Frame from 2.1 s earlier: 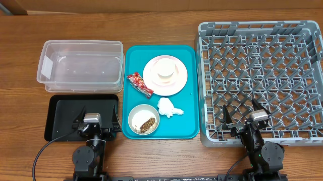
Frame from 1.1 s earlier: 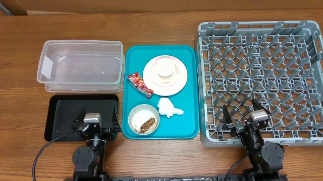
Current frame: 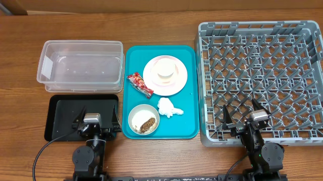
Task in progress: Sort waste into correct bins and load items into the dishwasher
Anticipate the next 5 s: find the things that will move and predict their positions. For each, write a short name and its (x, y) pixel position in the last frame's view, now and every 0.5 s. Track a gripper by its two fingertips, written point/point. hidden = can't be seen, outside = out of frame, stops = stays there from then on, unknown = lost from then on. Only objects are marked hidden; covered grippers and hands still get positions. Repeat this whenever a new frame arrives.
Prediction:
robot's left gripper: (87, 107)/(114, 106) (87, 107)/(114, 106) (87, 107)/(114, 106) (87, 107)/(114, 106) (86, 107)/(114, 106) (85, 105)/(112, 104) (97, 102)/(124, 107) (108, 94)/(134, 106) (149, 80)/(153, 92) (176, 104)/(176, 104) (162, 96)/(165, 97)

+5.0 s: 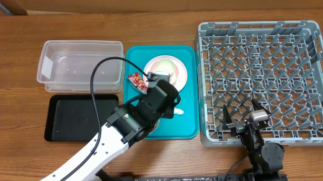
robot's left gripper: (162, 96)/(165, 97) (162, 92)/(166, 92) (157, 93)/(174, 96) (157, 96)/(176, 99) (157, 96)/(179, 100) (168, 98)/(169, 98) (167, 98)/(169, 98) (162, 99)/(175, 103) (163, 102)/(174, 106) (158, 100)/(180, 108) (162, 102)/(180, 108)

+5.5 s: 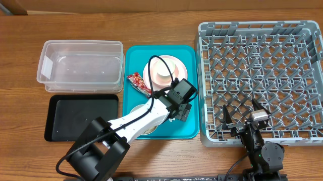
robot's left gripper: (161, 101)/(182, 110) (159, 102)/(180, 113) (167, 103)/(182, 114) (164, 103)/(180, 117) (162, 104)/(178, 119) (164, 108)/(175, 118) (169, 113)/(169, 113) (177, 89)/(177, 89) (147, 63)/(147, 64) (93, 64)/(93, 64) (72, 75)/(72, 75)

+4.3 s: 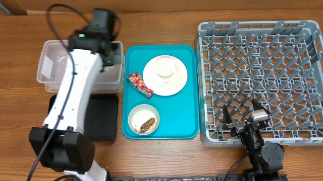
robot's left gripper: (108, 59)/(108, 59) (79, 74)/(79, 73) (67, 75)/(68, 74) (64, 73)/(64, 73) (65, 73)/(65, 73) (64, 73)/(66, 72) (62, 75)/(68, 70) (57, 79)/(73, 68) (75, 65)/(95, 57) (118, 69)/(143, 69) (135, 79)/(158, 80)

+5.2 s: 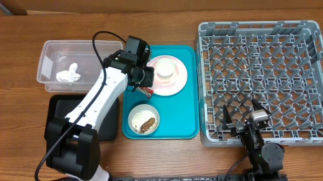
red snack wrapper: (140, 84) (140, 84) (140, 84) (140, 84) (140, 84) (140, 84) hidden hidden hidden (107, 54) hidden
robot's left gripper: (143, 79)/(152, 80) (144, 84)/(144, 84) (136, 87)/(144, 84) (137, 89)/(145, 84) (141, 91)/(148, 86) (143, 92)/(151, 88) (147, 91)/(149, 90) (148, 92)/(148, 92) (147, 83)/(147, 83) (121, 70)/(121, 70) (88, 73)/(88, 73)

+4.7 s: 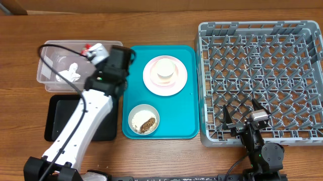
red snack wrapper: (91, 53) hidden hidden (81, 69) stops
robot's left gripper: (105, 69)/(105, 69) (87, 74)/(89, 72) (95, 71)/(100, 67) (119, 69)/(124, 67) (159, 111)/(159, 111) (162, 115)/(162, 115) (159, 112)/(160, 112) (156, 113)/(158, 113) (152, 117)/(159, 116) (154, 118)/(161, 118) (155, 119)/(159, 120)

